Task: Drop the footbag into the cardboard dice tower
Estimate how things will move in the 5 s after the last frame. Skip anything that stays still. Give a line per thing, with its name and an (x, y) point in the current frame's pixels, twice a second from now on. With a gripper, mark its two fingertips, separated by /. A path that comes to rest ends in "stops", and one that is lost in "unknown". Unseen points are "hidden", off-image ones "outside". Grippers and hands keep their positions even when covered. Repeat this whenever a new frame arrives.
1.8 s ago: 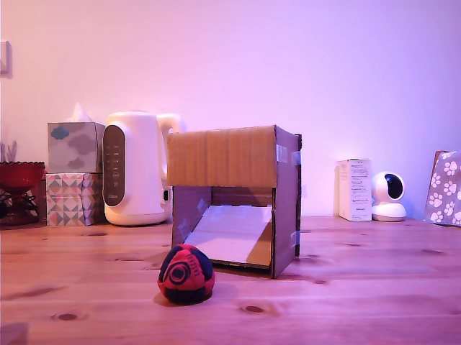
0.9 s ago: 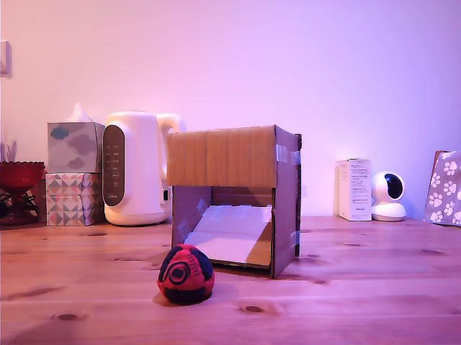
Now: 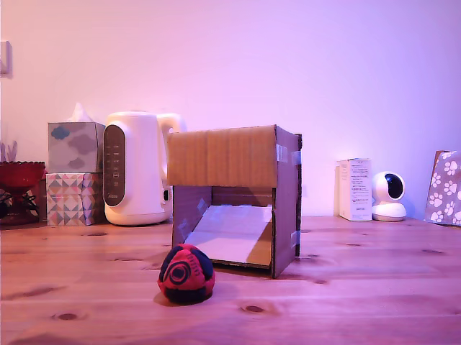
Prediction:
red and black footbag: (186, 275) (186, 275) (186, 275) (186, 275) (186, 275) (183, 270) (171, 229) (170, 136) (201, 88) (221, 88) (229, 172)
gripper: outside (78, 127)/(78, 127) (123, 186)/(123, 186) (148, 225)/(152, 222) (168, 250)/(210, 246) (186, 280)/(222, 283) (190, 248)/(200, 247) (186, 133)/(194, 129) (214, 68)/(222, 65) (234, 85)/(241, 82) (237, 113)/(248, 111)

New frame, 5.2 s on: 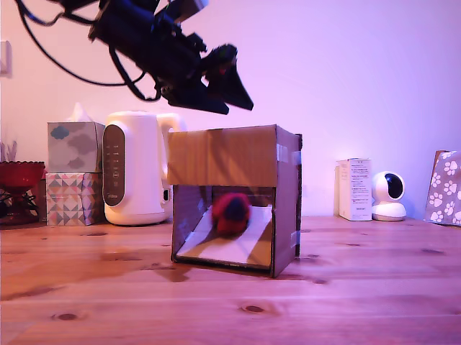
red and black footbag: (231, 213) (220, 232) (209, 251) (207, 254) stops
gripper: (232, 112)/(255, 107) (224, 92)/(230, 90) (206, 68)/(206, 67) (168, 123)/(168, 122) (140, 207)/(140, 207) (152, 189)/(153, 189) (172, 218)/(172, 217) (167, 226)/(195, 221) (170, 255)/(212, 254) (192, 263)/(232, 264) (208, 262)/(219, 262)

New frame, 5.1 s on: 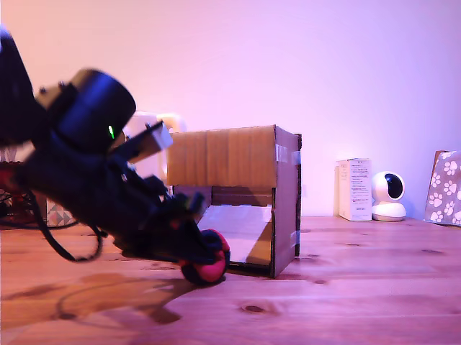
red and black footbag: (205, 257) (201, 187) (196, 117) (200, 71) (237, 118) (219, 180) (201, 241) (194, 266) stops
gripper: (207, 263)/(216, 262) (188, 186)/(198, 182) (189, 84)/(198, 78) (207, 60)/(215, 55) (238, 118)/(247, 114) (232, 123)/(256, 113) (224, 120)/(250, 108) (230, 88)/(230, 87) (200, 104)/(201, 104) (156, 180)/(157, 180) (142, 196)/(142, 196)

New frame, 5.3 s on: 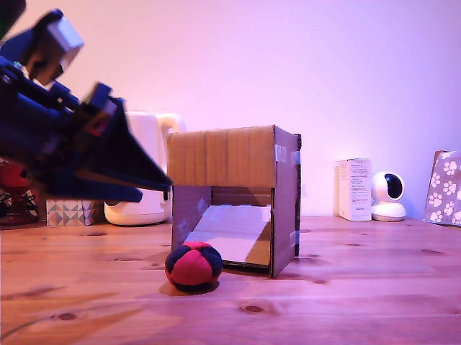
red and black footbag: (194, 266) (194, 266) (194, 266) (193, 265) (184, 220) (181, 174) (201, 119) (225, 73) (232, 104) (222, 253) (211, 261)
gripper: (146, 193)/(168, 183) (153, 229)/(193, 218) (177, 248)/(216, 246) (192, 268)/(219, 267) (195, 267)/(202, 267) (185, 175)/(192, 172) (190, 51)/(196, 47) (229, 73)/(235, 70) (240, 107)/(245, 105) (223, 118)/(255, 106) (211, 74)/(222, 69)

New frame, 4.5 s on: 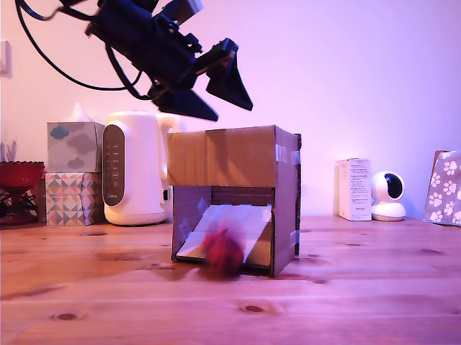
red and black footbag: (222, 253) (211, 261) (210, 262) (210, 262) (210, 262) (210, 262) (210, 262) (210, 262) (210, 262) (205, 258) (195, 205)
gripper: (223, 118)/(255, 106) (211, 74)/(222, 69) (209, 85)/(210, 85) (181, 120)/(181, 120) (155, 199)/(155, 199) (161, 193)/(162, 193) (158, 215)/(182, 206) (173, 219)/(213, 206) (196, 258)/(237, 249) (215, 263)/(224, 262) (204, 214)/(209, 211)

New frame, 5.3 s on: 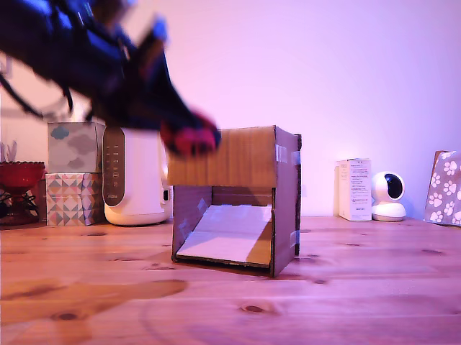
red and black footbag: (190, 132) (195, 45) hidden hidden hidden hidden (214, 265) stops
gripper: (199, 131)/(204, 128) (200, 43)/(205, 40) (228, 60)/(233, 57) (243, 118)/(248, 116) (233, 111)/(263, 98) (219, 108)/(231, 102) (190, 86)/(190, 86) (154, 126)/(155, 126) (160, 180)/(161, 180) (193, 224)/(208, 218) (186, 247)/(230, 240)

